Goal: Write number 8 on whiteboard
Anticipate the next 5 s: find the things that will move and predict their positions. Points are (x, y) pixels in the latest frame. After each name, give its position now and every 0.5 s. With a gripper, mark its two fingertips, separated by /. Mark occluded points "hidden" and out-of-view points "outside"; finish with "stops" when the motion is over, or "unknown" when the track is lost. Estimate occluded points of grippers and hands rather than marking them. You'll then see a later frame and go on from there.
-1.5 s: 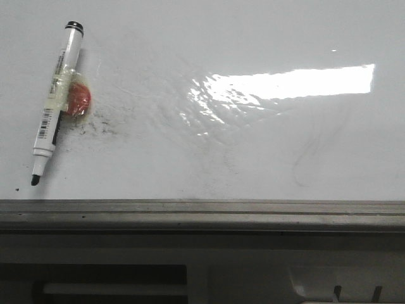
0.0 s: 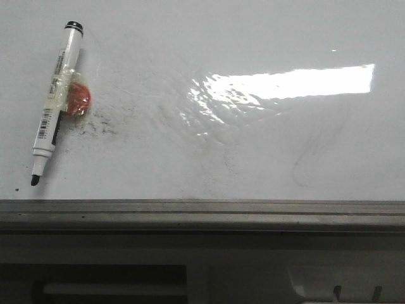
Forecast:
white marker with taped red magnet: (58, 100) (58, 100) (58, 100) (58, 100) (58, 100) (47, 97) (103, 90) (135, 86) (138, 89) (141, 93) (143, 95)
left gripper: outside outside outside outside (56, 136)/(16, 149) (54, 146)/(33, 140) (98, 161)/(82, 137) (118, 169)/(106, 134) (117, 171)/(107, 132) stops
right gripper: outside outside outside outside outside outside outside (364, 95)/(377, 70) (289, 90)/(309, 68) (164, 81)/(197, 65) (112, 91)/(148, 74)

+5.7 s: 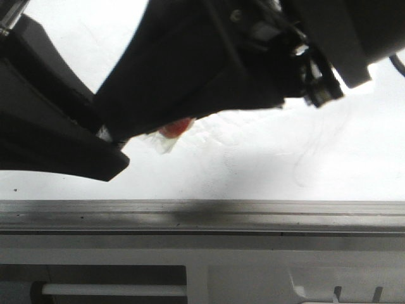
white marker with taped red magnet: (146, 96) (146, 95) (143, 96) (196, 38) (269, 1) hidden hidden hidden hidden hidden (342, 0)
left gripper: (120, 170)/(104, 125) (126, 160)/(118, 107) (139, 149)/(130, 77) outside outside outside outside outside outside outside outside
right gripper: (106, 120)/(139, 98) (122, 112)/(145, 93) (120, 111)/(143, 94) (184, 52)/(205, 37) outside outside outside outside outside outside (348, 2)/(361, 0)

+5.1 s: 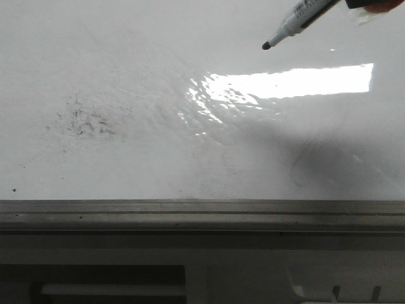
white marker with taped red magnet: (342, 0) (364, 0) (360, 16) (343, 21) (402, 68) (389, 49) (375, 29) (361, 9) hidden hidden hidden
right gripper: (348, 2)/(361, 0) (373, 1)/(384, 0) (347, 29)/(358, 16) (330, 32)/(342, 20) (398, 77)/(404, 65) (382, 57)/(391, 46) (367, 38)/(376, 27) (351, 18)/(362, 8) outside outside outside

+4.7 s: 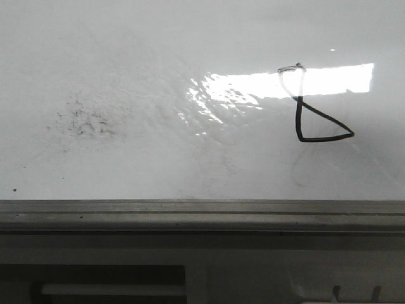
white marker with taped red magnet: hidden (340, 0) (269, 34) (226, 37) (204, 51) (187, 58) (184, 57) (185, 57) (183, 57) stops
left gripper: outside (4, 56)/(10, 24) (69, 142)/(89, 81) (136, 145)/(140, 99) (150, 136)/(150, 97) (148, 136)/(146, 100) (149, 151)/(142, 108) (155, 158)/(143, 115) stops
right gripper: outside outside (256, 79)/(266, 38) (216, 78)/(229, 35) (193, 92)/(207, 47) (176, 97)/(191, 53) (175, 94)/(188, 51) (176, 94)/(189, 51) (169, 102)/(191, 49) (156, 77)/(197, 27) (155, 27)/(202, 0)

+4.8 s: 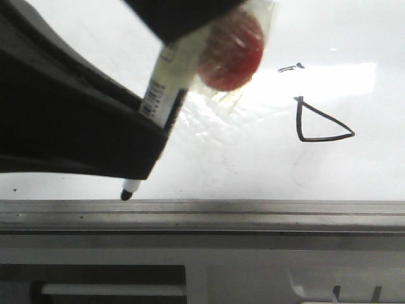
white marker with taped red magnet: (179, 57) (181, 55) (160, 44) (126, 52) (122, 80) (130, 94) (133, 96) stops
left gripper: (158, 157)/(144, 117) (158, 160)/(145, 117) (148, 124)/(135, 98) (124, 109)/(109, 97) (125, 132)/(108, 120) (135, 144)/(117, 131) (137, 146)/(119, 133) (151, 144)/(116, 138) (141, 97)/(80, 110) outside outside

